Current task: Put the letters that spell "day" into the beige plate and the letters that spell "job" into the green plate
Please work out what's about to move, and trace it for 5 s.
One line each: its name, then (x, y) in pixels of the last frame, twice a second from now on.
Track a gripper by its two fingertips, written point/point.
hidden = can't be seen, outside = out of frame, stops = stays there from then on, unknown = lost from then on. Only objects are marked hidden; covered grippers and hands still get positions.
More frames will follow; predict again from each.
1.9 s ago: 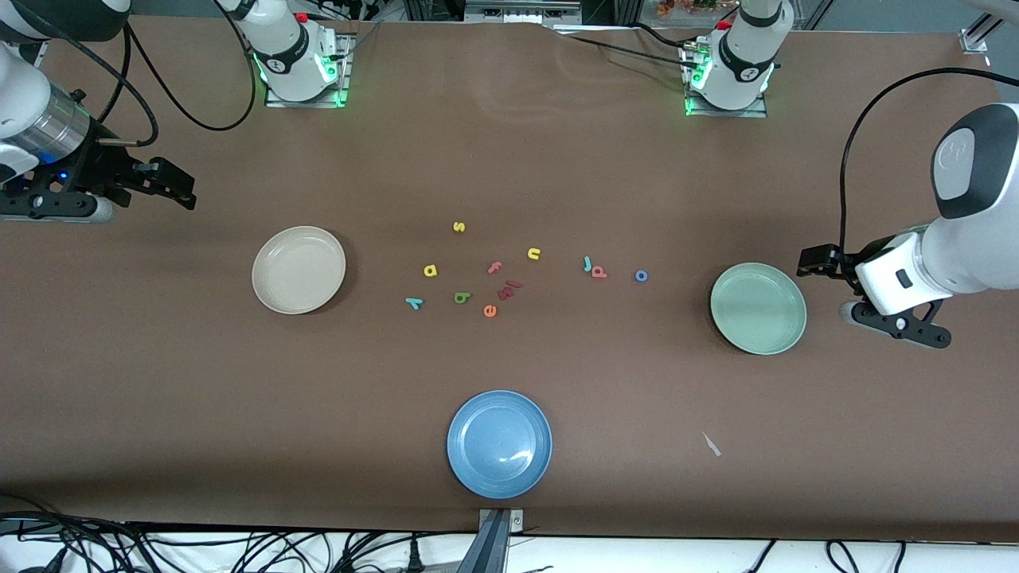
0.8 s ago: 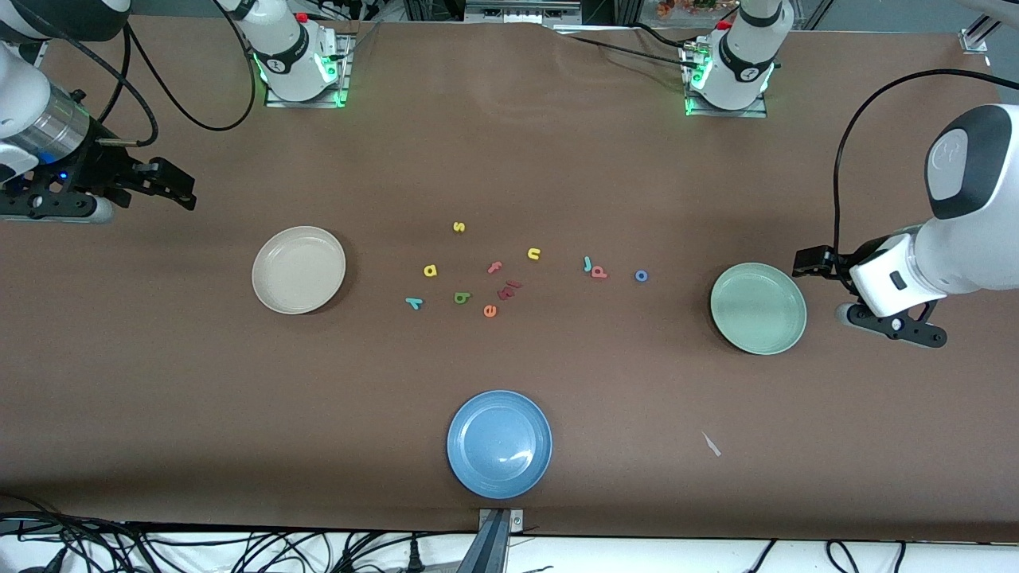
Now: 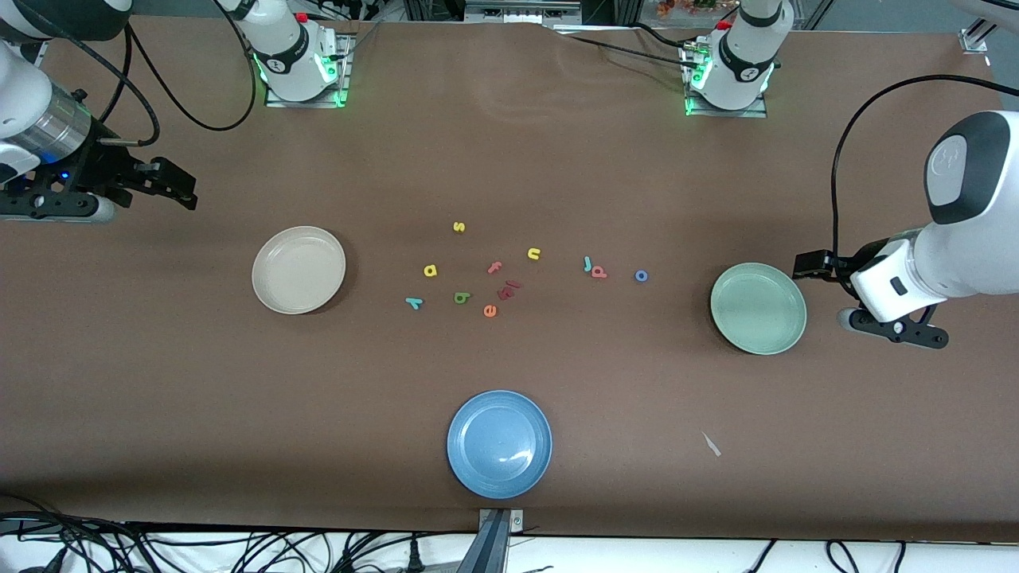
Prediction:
robot's left gripper: (797, 273)/(850, 286) (797, 273)/(851, 286) (797, 273)/(851, 286) (795, 273)/(849, 285) (795, 274)/(848, 285) (794, 274)/(847, 286) (801, 281)/(854, 292) (808, 283)/(864, 291) (807, 284)/(863, 290) (784, 279)/(835, 282) (698, 285)/(742, 269)
robot's right gripper: (134, 203)/(193, 205) (136, 203)/(195, 204) (136, 202)/(195, 204) (147, 197)/(207, 197) (155, 196)/(215, 195) (153, 199)/(214, 198) (152, 210)/(212, 210) (152, 212)/(211, 212) (153, 214)/(212, 213) (179, 232)/(236, 230) (299, 270)/(350, 271)

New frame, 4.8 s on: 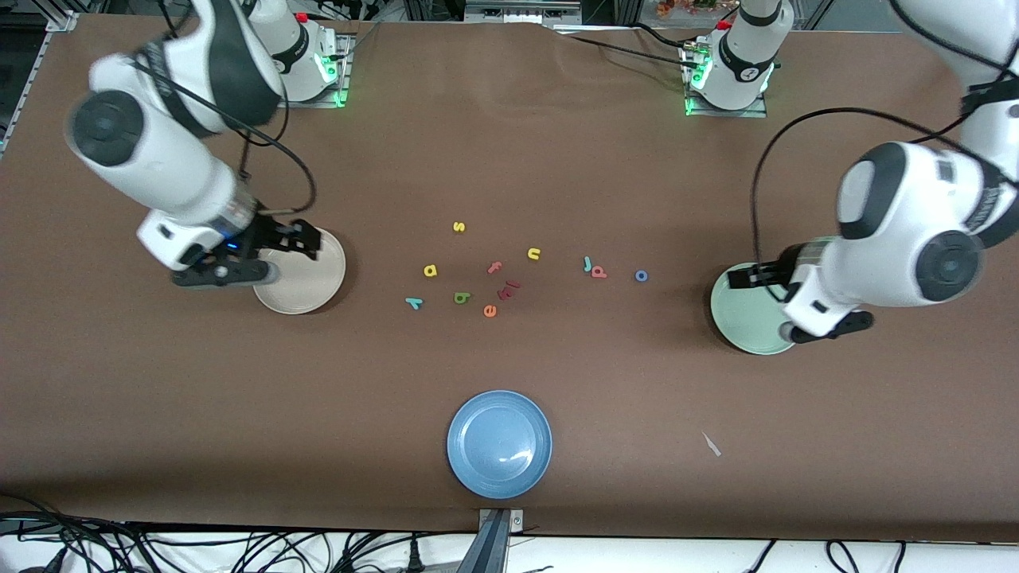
robot's left gripper: (733, 277)/(782, 267) (653, 294)/(689, 271) (616, 287)/(644, 262) (622, 287)/(647, 267) (628, 285)/(641, 274) (645, 283)/(654, 278) (745, 286)/(756, 282) (772, 306)/(784, 303) (740, 318)/(778, 305) (622, 292)/(653, 264) (586, 283)/(606, 251)
robot's right gripper: (259, 259)/(312, 255) (343, 285)/(387, 295) (383, 295)/(415, 306) (396, 296)/(427, 307) (400, 298)/(428, 307) (408, 302)/(423, 307) (371, 300)/(387, 305) (296, 273)/(313, 277) (292, 249)/(309, 253) (280, 249)/(321, 257) (332, 261)/(373, 273)

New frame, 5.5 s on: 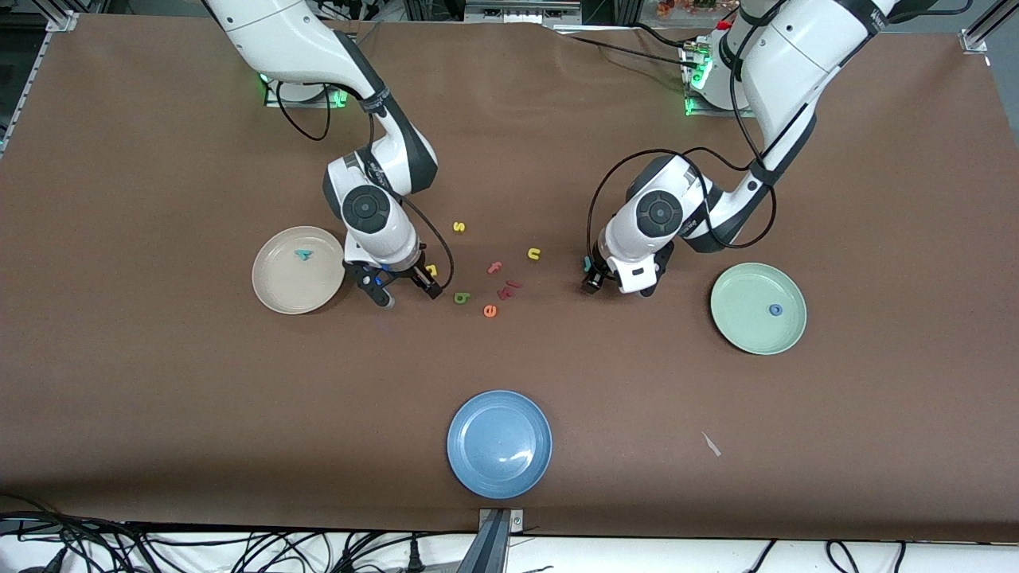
yellow letter a: (430, 271) hidden hidden hidden hidden hidden hidden (320, 271) stops
robot's left gripper: (585, 283)/(600, 254) (588, 282)/(598, 261) (592, 283)/(597, 273) (656, 306)/(663, 297) (733, 305)/(744, 299) (733, 308)/(757, 299) (636, 280)/(679, 273) (561, 255)/(599, 252) (569, 265)/(603, 262) (571, 267)/(598, 264) (582, 268)/(587, 267)
robot's right gripper: (407, 264)/(431, 291) (423, 263)/(436, 289) (430, 272)/(436, 283) (411, 275)/(417, 285) (332, 284)/(341, 293) (310, 268)/(319, 276) (307, 260)/(327, 278) (335, 237)/(362, 269) (364, 237)/(391, 269) (425, 265)/(447, 298) (448, 279)/(465, 307)

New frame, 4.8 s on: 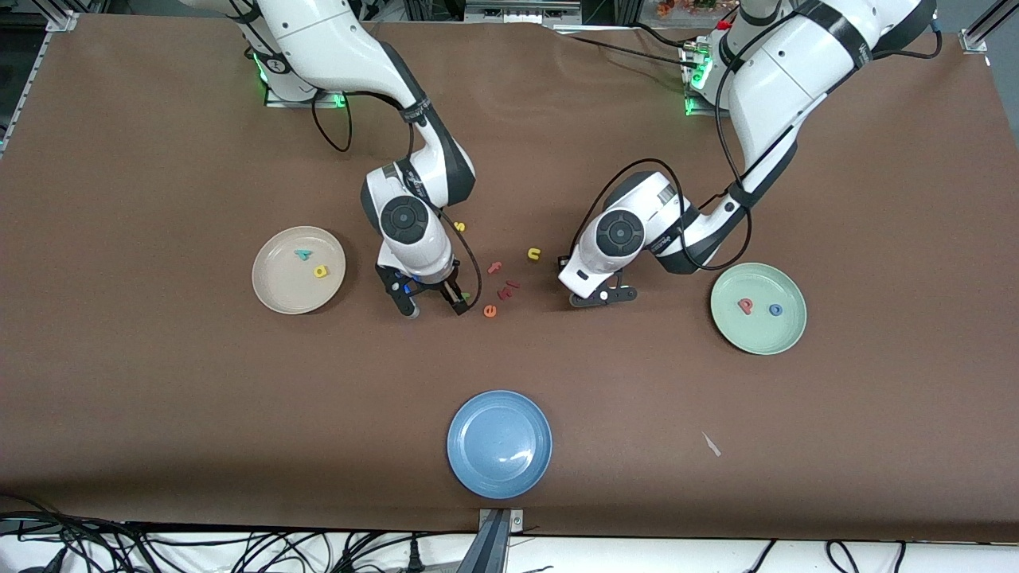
green letter d: (462, 298) hidden hidden hidden hidden hidden hidden hidden hidden (299, 280) (299, 280)
robot's left gripper: (579, 267)/(590, 266) (597, 272)/(603, 271) (705, 283)/(712, 283) (757, 287)/(763, 287) (755, 303)/(783, 302) (788, 299)/(846, 297) (797, 297)/(857, 300) (796, 300)/(858, 304) (788, 299)/(850, 305) (781, 300)/(843, 306) (798, 285)/(861, 292)
robot's right gripper: (441, 276)/(460, 305) (451, 281)/(466, 307) (459, 290)/(466, 300) (415, 286)/(424, 296) (303, 275)/(315, 282) (289, 273)/(301, 280) (274, 265)/(310, 285) (246, 253)/(293, 269) (179, 244)/(235, 249) (186, 244)/(243, 247) (160, 249)/(215, 249)

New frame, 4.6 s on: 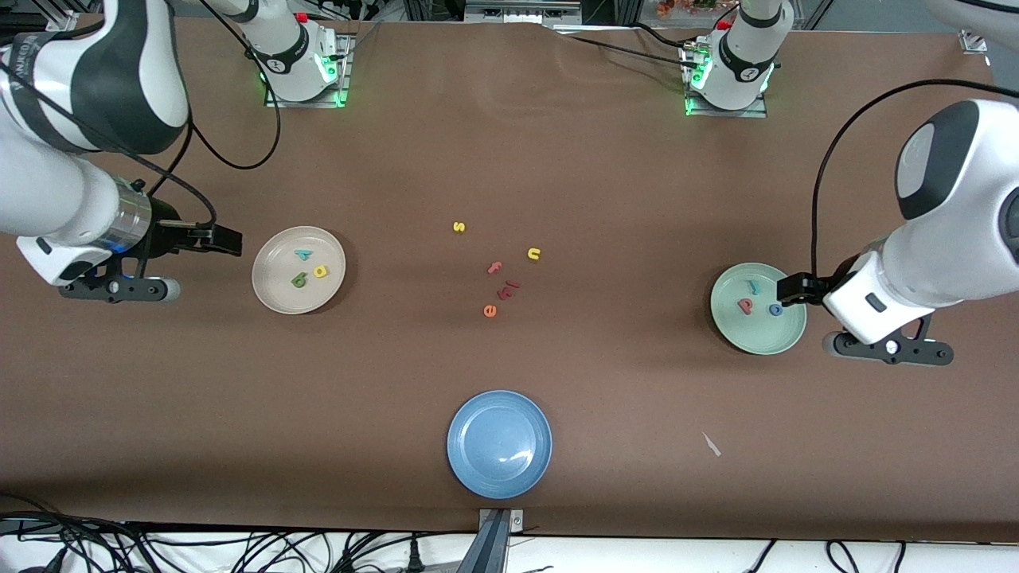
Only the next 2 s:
robot's left gripper: (786, 300)/(848, 305) (800, 284)/(863, 292) (793, 276)/(857, 286) (790, 275)/(852, 284) (783, 273)/(843, 282)
robot's right gripper: (182, 247)/(239, 249) (154, 243)/(208, 243) (118, 196)/(177, 196) (121, 213)/(180, 213) (124, 217)/(183, 217)

